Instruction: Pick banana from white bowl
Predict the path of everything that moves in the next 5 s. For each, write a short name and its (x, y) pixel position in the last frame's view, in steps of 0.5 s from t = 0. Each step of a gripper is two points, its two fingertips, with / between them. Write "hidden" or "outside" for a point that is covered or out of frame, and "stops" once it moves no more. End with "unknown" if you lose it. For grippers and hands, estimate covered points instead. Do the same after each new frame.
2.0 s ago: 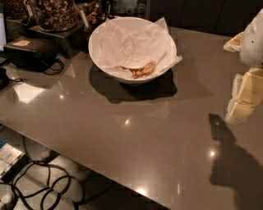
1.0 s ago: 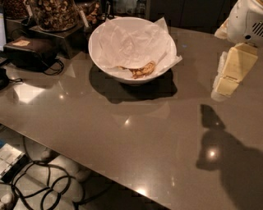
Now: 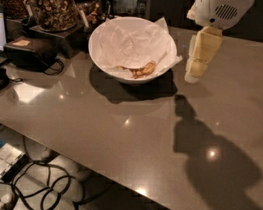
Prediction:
robot gripper: (191, 81)/(190, 73) (188, 78)/(187, 70) (181, 72)/(180, 64) (172, 68)/(172, 61) (163, 65)/(163, 58) (154, 62)/(154, 55) (145, 59)/(145, 53) (141, 60)/(140, 53) (136, 60)/(136, 53) (135, 65)/(134, 58) (133, 70)/(132, 62)

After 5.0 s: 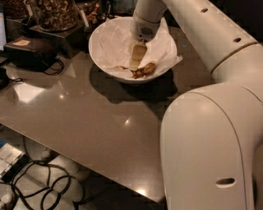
spotted ripe banana: (137, 71) (137, 71) (137, 71) (137, 71) (137, 71) (137, 70) (136, 68) (136, 60) (135, 56) stops
robot gripper: (133, 70)/(132, 62) (133, 75)/(132, 66) (134, 77)/(132, 67) (135, 77)/(133, 68) (135, 78)/(134, 69) (135, 78)/(134, 68) (136, 76)/(134, 66) (135, 70)/(133, 59) (134, 66)/(133, 56) stops

